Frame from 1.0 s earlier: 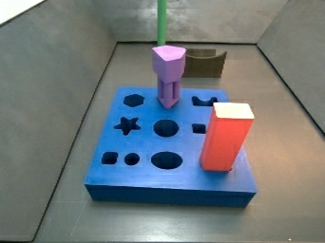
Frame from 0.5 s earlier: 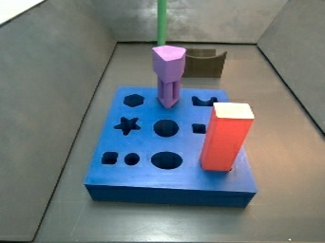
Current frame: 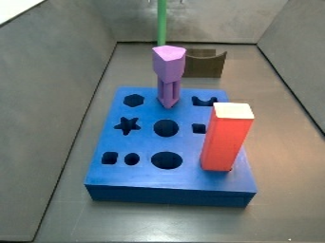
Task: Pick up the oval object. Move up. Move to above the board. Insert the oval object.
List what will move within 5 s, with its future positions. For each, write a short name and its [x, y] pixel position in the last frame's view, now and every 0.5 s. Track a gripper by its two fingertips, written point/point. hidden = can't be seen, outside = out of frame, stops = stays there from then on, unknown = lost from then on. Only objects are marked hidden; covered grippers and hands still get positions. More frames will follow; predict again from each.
green oval peg: [161, 25] [161, 25] [161, 25] [162, 25] [161, 25] [162, 21] [161, 15] hidden hidden hidden [147, 1]
gripper: [182, 3]/[153, 3] [177, 8]/[151, 7] [177, 10]/[151, 10] [170, 10]/[158, 10] [169, 9]/[157, 9] [169, 7]/[158, 7] outside outside outside outside outside

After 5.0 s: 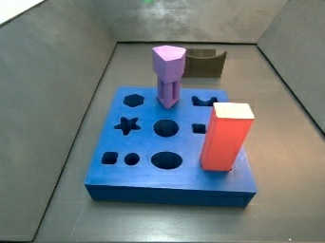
green oval peg: [147, 1] [148, 5] [147, 11] [146, 18] [145, 23] [141, 32] [137, 39] [150, 48] [164, 56] [171, 63] [175, 74]
gripper: outside outside outside outside outside outside outside outside outside [180, 23]/[174, 12] [183, 54]/[181, 39]

